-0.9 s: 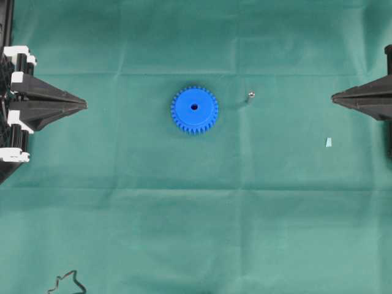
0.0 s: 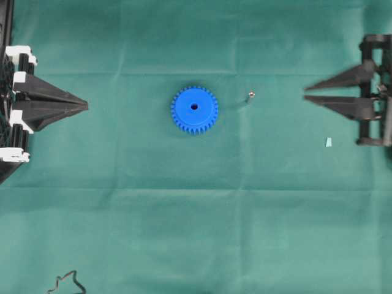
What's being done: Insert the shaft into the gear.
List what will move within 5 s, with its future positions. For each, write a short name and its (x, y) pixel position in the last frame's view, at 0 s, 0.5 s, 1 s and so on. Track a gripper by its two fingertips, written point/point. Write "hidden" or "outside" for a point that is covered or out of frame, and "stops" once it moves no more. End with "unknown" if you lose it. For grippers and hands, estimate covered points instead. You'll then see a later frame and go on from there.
small metal shaft: (251, 97) (251, 97) (251, 97) (251, 97) (249, 93) (246, 88) (239, 90) (211, 96) (192, 99) (193, 102) (194, 102)
robot's right gripper: (298, 104)/(299, 81) (246, 108)/(253, 67) (237, 109)/(246, 74) (237, 101)/(242, 84) (239, 97)/(241, 91) (237, 87)/(238, 80) (237, 89)/(238, 83) (193, 99)/(194, 92) (181, 101)/(183, 94) stops

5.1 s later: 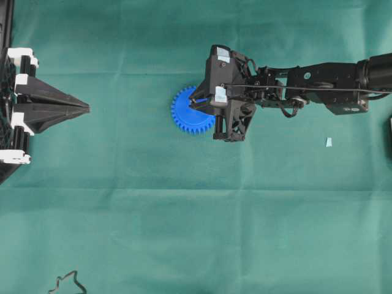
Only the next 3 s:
robot's right gripper: (180, 103)/(181, 97) (181, 107)/(182, 101) (181, 108)/(183, 101) (178, 121)/(185, 84) (194, 108)/(201, 68) (237, 106)/(244, 64) (261, 105)/(268, 62)

